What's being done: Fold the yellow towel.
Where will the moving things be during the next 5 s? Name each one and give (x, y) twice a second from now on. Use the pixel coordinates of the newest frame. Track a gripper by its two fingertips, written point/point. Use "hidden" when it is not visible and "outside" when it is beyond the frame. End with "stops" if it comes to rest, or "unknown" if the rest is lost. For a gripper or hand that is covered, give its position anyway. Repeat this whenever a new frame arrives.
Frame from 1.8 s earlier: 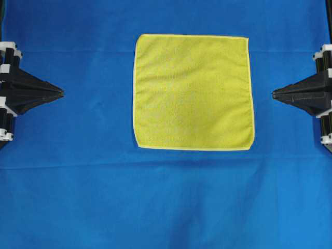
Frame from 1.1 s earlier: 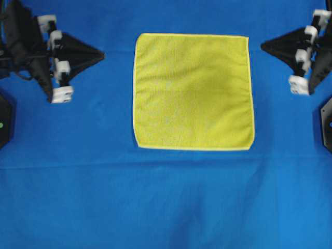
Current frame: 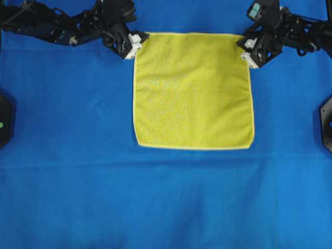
yellow towel: (193, 91) (194, 88) (194, 86) (195, 102) (195, 114) (196, 117) (195, 119) (195, 119) (194, 118) (194, 117) (193, 112)
robot's left gripper: (138, 17)/(152, 37) (144, 29)/(146, 33) (146, 22)/(147, 25) (149, 74)/(150, 78) (148, 128)/(148, 132) (148, 130)/(147, 137) (150, 115)/(148, 142) (148, 83)/(149, 110) (145, 76)/(147, 100) (146, 86)/(147, 96) (146, 83)/(147, 88)
robot's right gripper: (234, 47)/(248, 29) (239, 40)/(244, 33) (243, 33)/(249, 26) (248, 76)/(252, 68) (250, 129)/(253, 120) (250, 133)/(253, 125) (245, 142)/(252, 116) (244, 104)/(256, 79) (238, 99)/(250, 76) (241, 99)/(246, 87) (243, 92)/(247, 84)

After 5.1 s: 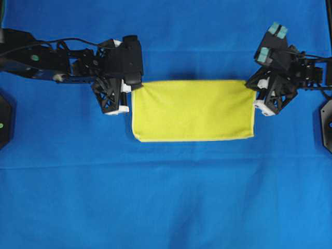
yellow towel: (193, 110) (197, 93) (206, 89) (222, 81) (234, 82) (235, 85) (215, 92) (198, 96) (196, 97) (187, 98) (184, 99)
robot's left gripper: (146, 80)/(147, 85) (145, 77)/(145, 83) (160, 109)/(160, 114) (206, 130)/(205, 136) (222, 132)/(221, 138) (253, 141)/(252, 146) (211, 149)/(210, 154) (190, 150)/(189, 155) (188, 146)/(184, 167) (157, 134)/(151, 164) (116, 90)/(115, 121)
robot's right gripper: (245, 88)/(249, 80) (256, 77)/(261, 68) (254, 51)/(260, 43) (227, 16)/(233, 7) (221, 12)/(227, 3) (244, 20)/(250, 11) (193, 34)/(197, 25) (178, 35)/(182, 25) (179, 42)/(191, 17) (189, 33)/(204, 7) (226, 63)/(239, 35)

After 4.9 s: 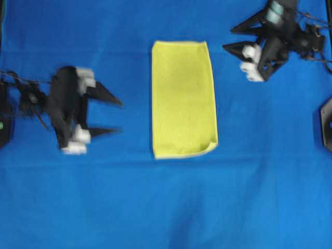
yellow towel: (184, 99) (184, 99) (184, 99) (184, 99) (184, 99) (183, 96) (184, 88) (185, 86) (184, 101) (183, 108) (183, 109)
robot's left gripper: (125, 100)/(122, 131) (105, 80)/(106, 111) (106, 79)/(107, 110) (141, 45)/(148, 72) (158, 32)/(168, 54) (162, 40)/(165, 46) (168, 33)/(169, 38) (166, 24)/(168, 29) (160, 73)/(161, 78) (157, 116)/(157, 121) (157, 127)/(156, 132)
robot's right gripper: (219, 53)/(233, 26) (243, 78)/(252, 50) (242, 77)/(251, 50) (215, 52)/(229, 28) (197, 53)/(210, 32) (200, 51)/(205, 43) (205, 41)/(211, 34) (209, 32)/(215, 24) (212, 75)/(217, 65) (214, 110)/(219, 100) (210, 120)/(214, 110)

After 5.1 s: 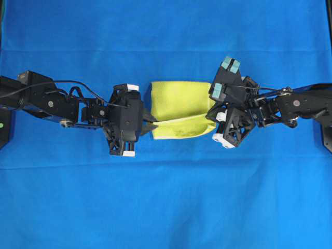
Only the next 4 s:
robot's left gripper: (158, 126)/(157, 133) (158, 121)/(156, 141) (132, 109)/(129, 133) (71, 92)/(67, 119) (43, 88)/(40, 113) stops
robot's right gripper: (209, 121)/(213, 111) (203, 136)/(212, 110) (216, 113)/(226, 83) (270, 91)/(278, 57) (296, 91)/(304, 61) (296, 93)/(303, 63) stops

